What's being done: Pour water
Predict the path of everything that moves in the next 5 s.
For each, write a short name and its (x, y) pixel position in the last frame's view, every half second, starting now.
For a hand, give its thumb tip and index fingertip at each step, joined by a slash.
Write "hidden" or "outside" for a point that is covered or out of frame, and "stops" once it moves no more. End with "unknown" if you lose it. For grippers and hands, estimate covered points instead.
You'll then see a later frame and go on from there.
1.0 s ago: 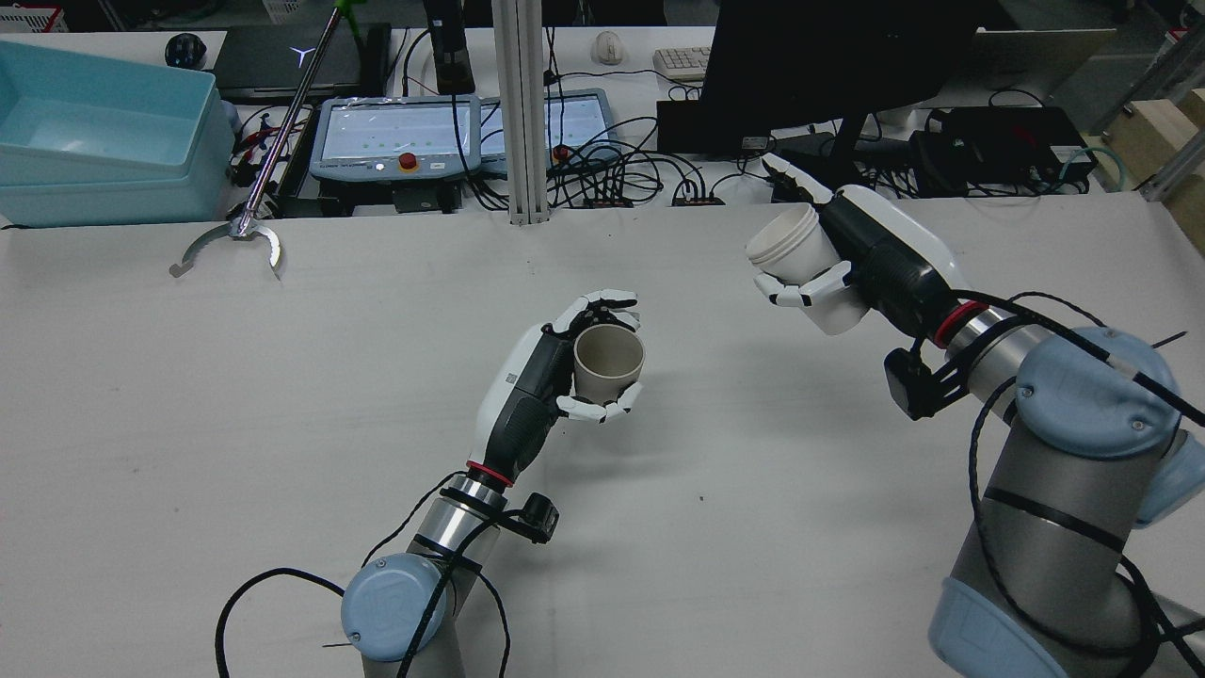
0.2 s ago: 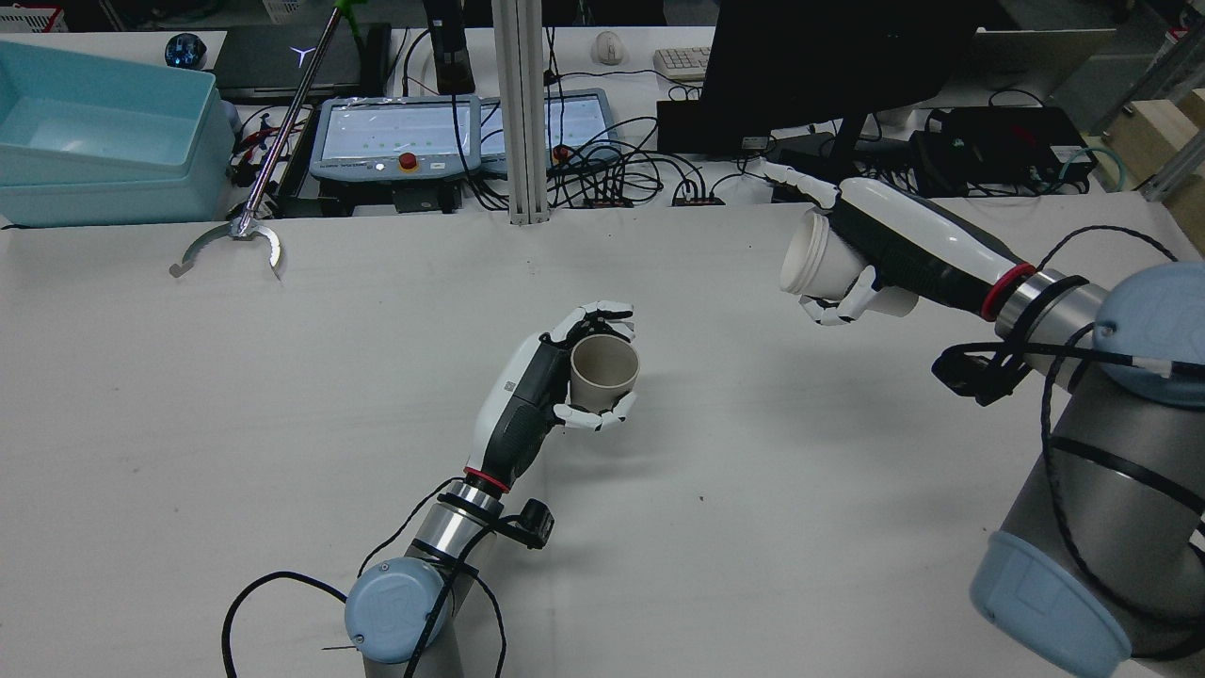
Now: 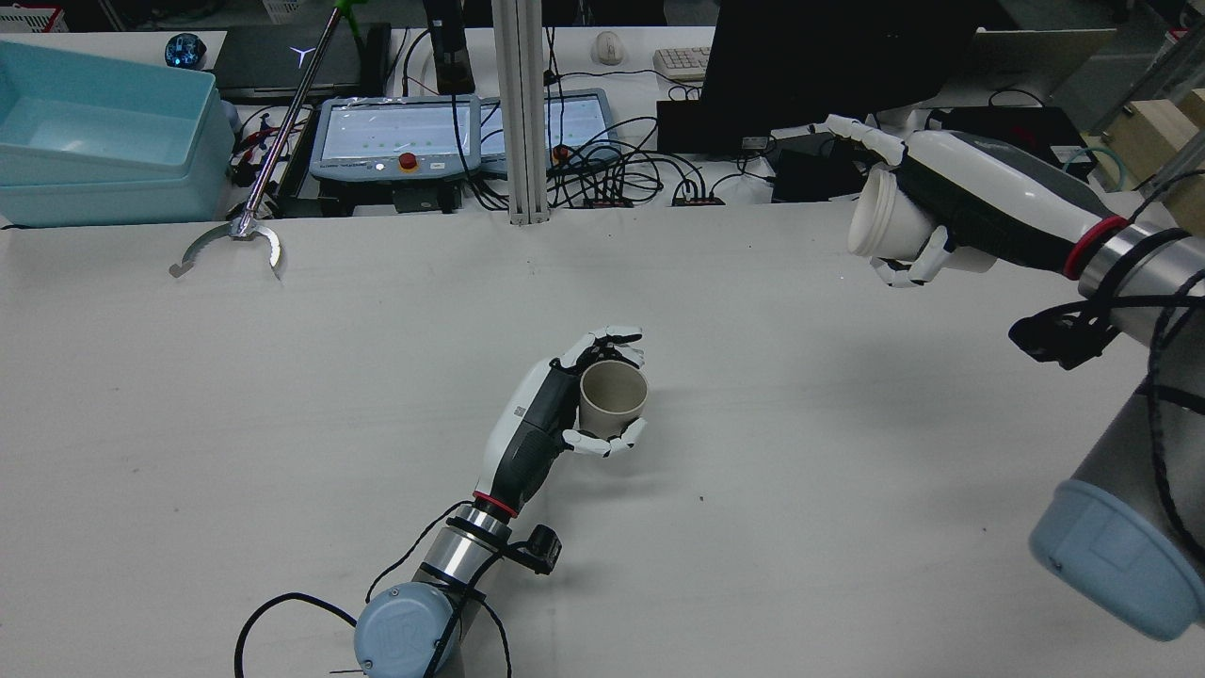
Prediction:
beige paper cup: (612, 399) (618, 399) (625, 394) (618, 357) (536, 285) (352, 223) (264, 212) (201, 201) (156, 194) hidden hidden
white paper cup: (915, 224) (904, 213) (856, 202) (829, 186) (944, 160) (1091, 152) (1102, 200) (1104, 246) (1114, 281) (1144, 290) (1174, 299)
left robot hand: (642, 422)/(642, 356) (648, 422)/(648, 356) (655, 417)/(655, 352) (648, 382)/(649, 315) (565, 306)/(571, 237) (382, 233)/(392, 163) (295, 220)/(307, 149) (232, 209)/(245, 137) (188, 202)/(201, 128) outside outside
right robot hand: (876, 266)/(817, 124) (867, 254)/(818, 113) (823, 242)/(783, 102) (793, 222)/(766, 81) (898, 188)/(897, 42) (1041, 162)/(1066, 29) (1059, 201)/(1081, 93) (1065, 247)/(1081, 151) (1078, 283)/(1091, 195) (1107, 299)/(1123, 207) (1136, 314)/(1155, 218)

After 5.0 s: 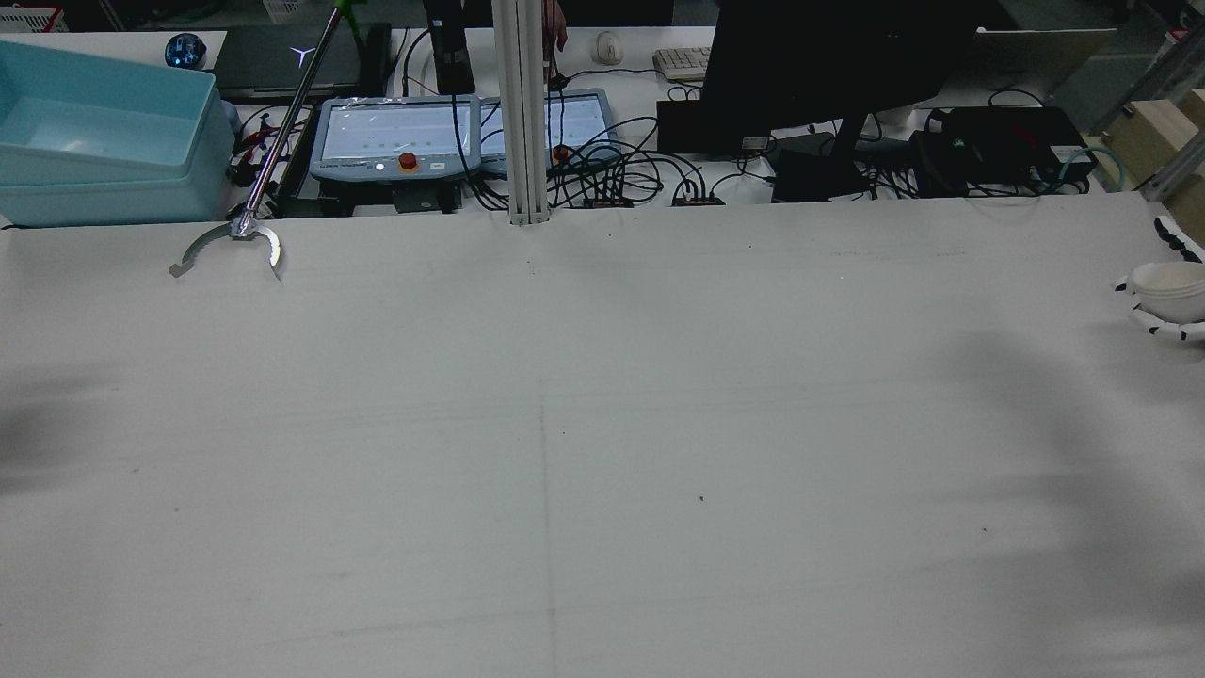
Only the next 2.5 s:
white paper cup: (1175, 299) (1135, 320) (1095, 340) (1063, 356) (1058, 355) (1053, 354)
right robot hand: (1137, 315)/(1156, 218) (1137, 328)/(1156, 222) (1137, 341)/(1156, 225) (1138, 351)/(1156, 227) (1141, 345)/(1154, 225) (1144, 340)/(1153, 223)

